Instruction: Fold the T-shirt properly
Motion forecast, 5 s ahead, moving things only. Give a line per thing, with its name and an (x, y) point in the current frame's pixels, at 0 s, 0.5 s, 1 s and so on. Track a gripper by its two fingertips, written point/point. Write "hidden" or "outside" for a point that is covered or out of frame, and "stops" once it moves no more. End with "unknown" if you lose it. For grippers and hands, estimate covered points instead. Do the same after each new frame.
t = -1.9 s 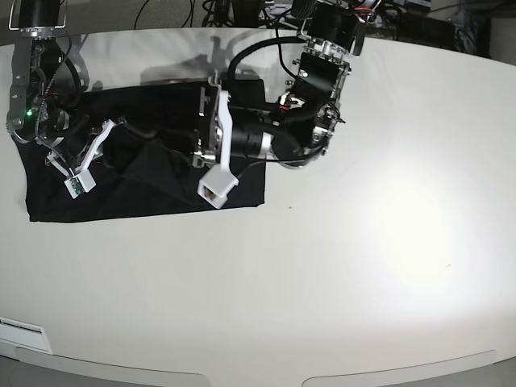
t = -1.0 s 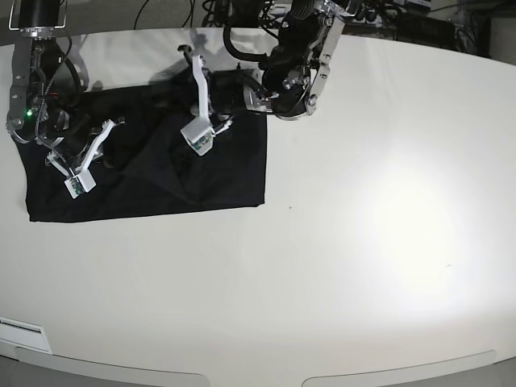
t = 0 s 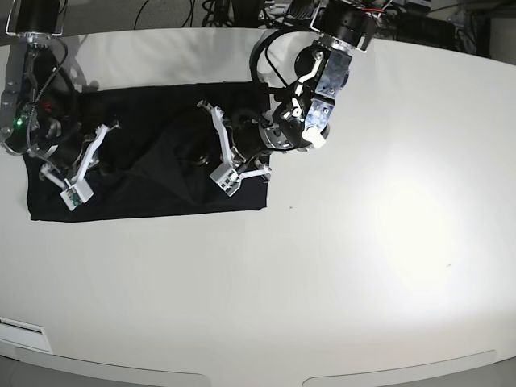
black T-shirt: (148, 152) (164, 154) (183, 153) (170, 150) (112, 151) (128, 163) (171, 149) (183, 141) (198, 136) (200, 131) (202, 128)
robot's left gripper: (200, 160)/(199, 159) (238, 153)/(238, 153) (257, 156)/(256, 156) (247, 154)/(247, 153) (291, 193)/(282, 184) (287, 159)/(279, 150) (287, 161)/(279, 152) (287, 162)/(279, 152) (287, 182)/(279, 171) (283, 201)/(283, 200) (189, 131)/(188, 130)
robot's right gripper: (119, 172)/(118, 173) (59, 188)/(40, 186) (97, 164)/(85, 164) (99, 163)/(97, 163) (36, 184)/(33, 184) (86, 202)/(83, 203) (152, 169)/(150, 171) (167, 142)/(165, 144) (249, 95)/(239, 132) (244, 144)/(244, 147) (223, 216)/(222, 217)

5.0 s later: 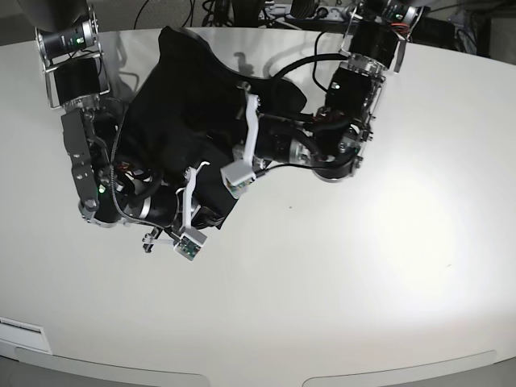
black T-shirt: (202, 128) (200, 132) (223, 159) (221, 166) (213, 168) stops
robot's left gripper: (184, 123)/(184, 123) (223, 104)/(223, 104) (250, 206)/(249, 205) (313, 238)/(312, 238) (291, 187)/(290, 186) (258, 222)/(258, 222) (256, 253)/(255, 252) (287, 156)/(287, 156) outside outside (343, 40)/(343, 40)
robot's right gripper: (225, 216)/(224, 217) (175, 178)/(174, 179) (143, 171)/(142, 171) (136, 190)/(135, 191) (142, 169)/(141, 169) (163, 116)/(162, 117) (150, 147)/(149, 148) (105, 120)/(104, 120) (77, 24)/(76, 25) outside (144, 19)/(144, 19)

